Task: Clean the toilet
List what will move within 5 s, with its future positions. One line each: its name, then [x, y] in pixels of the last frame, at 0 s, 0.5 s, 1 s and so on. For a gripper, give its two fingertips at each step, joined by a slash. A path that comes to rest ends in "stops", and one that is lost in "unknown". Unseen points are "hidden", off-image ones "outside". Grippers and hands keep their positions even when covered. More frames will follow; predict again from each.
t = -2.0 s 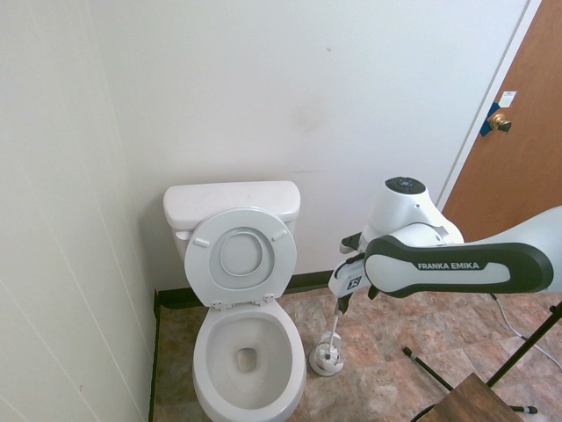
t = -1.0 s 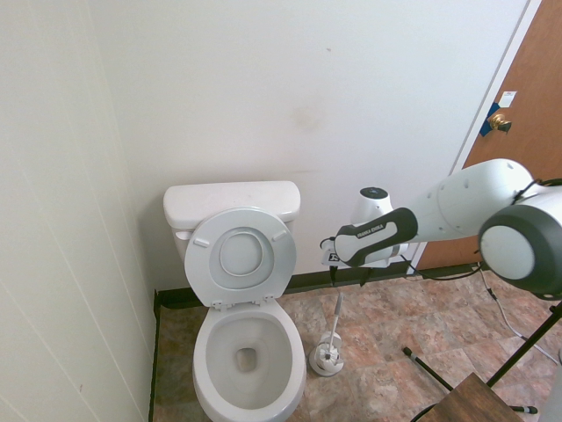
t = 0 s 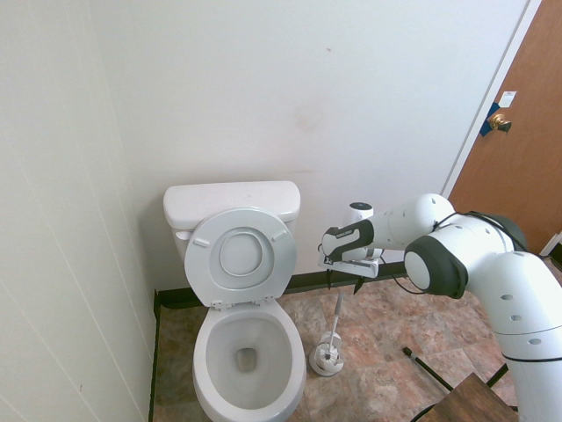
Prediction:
white toilet brush: [332, 336] [332, 336] [332, 336] [332, 336] [332, 336] [332, 335] [334, 337] [336, 340] [347, 331] [362, 315] [357, 288]
gripper: [329, 290]/[354, 295] [327, 297]/[349, 304] [323, 302]/[345, 308] [325, 303]/[346, 308] [332, 304]/[343, 307] [336, 306]/[342, 307] [339, 309]/[344, 310] [343, 315]/[349, 315] [355, 306]/[361, 307] [370, 289]/[377, 291] [368, 262]/[375, 264]

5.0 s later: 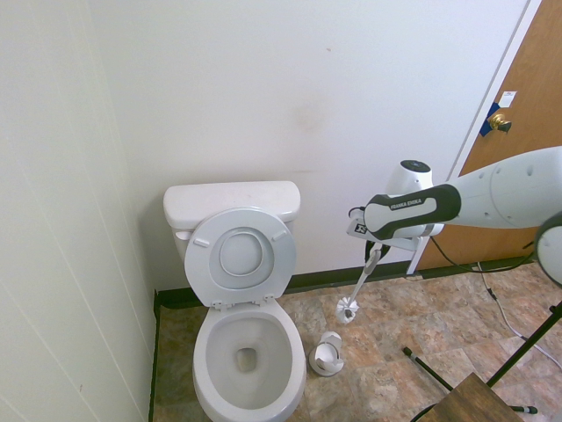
white toilet brush: [357, 288] [339, 293] [307, 304] [257, 322] [247, 328] [237, 333] [234, 339] [248, 346] [262, 353] [265, 337] [253, 329]
gripper: [368, 262]/[375, 264] [350, 269]/[358, 269] [315, 283]/[324, 282] [259, 305]/[267, 305] [245, 312]/[253, 312] [231, 318]/[239, 318] [225, 327]/[233, 326] [243, 340]/[251, 339] [261, 353]/[268, 352] [262, 318]/[270, 318] [246, 304]/[253, 304]

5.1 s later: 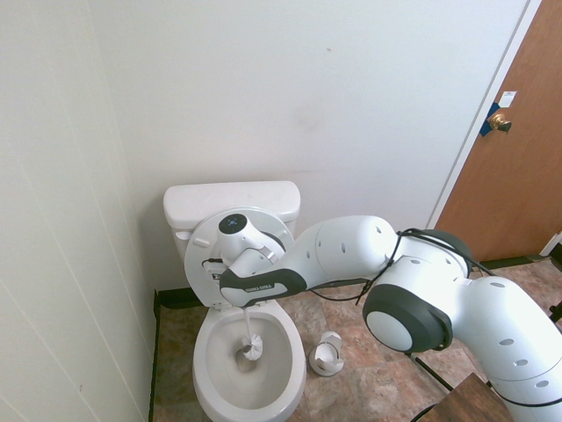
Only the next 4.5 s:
white toilet brush: [249, 328] [262, 318] [274, 308] [303, 296] [344, 290] [346, 300] [342, 313] [339, 322] [337, 326] [336, 329]
gripper: [241, 302]/[248, 302] [255, 288]/[262, 288] [270, 273]/[277, 273] [304, 260]/[311, 260] [349, 256]/[356, 258] [351, 267]/[358, 269] [347, 280]/[353, 282] [344, 290]/[349, 292] [342, 293]/[347, 296] [341, 296]/[347, 299]

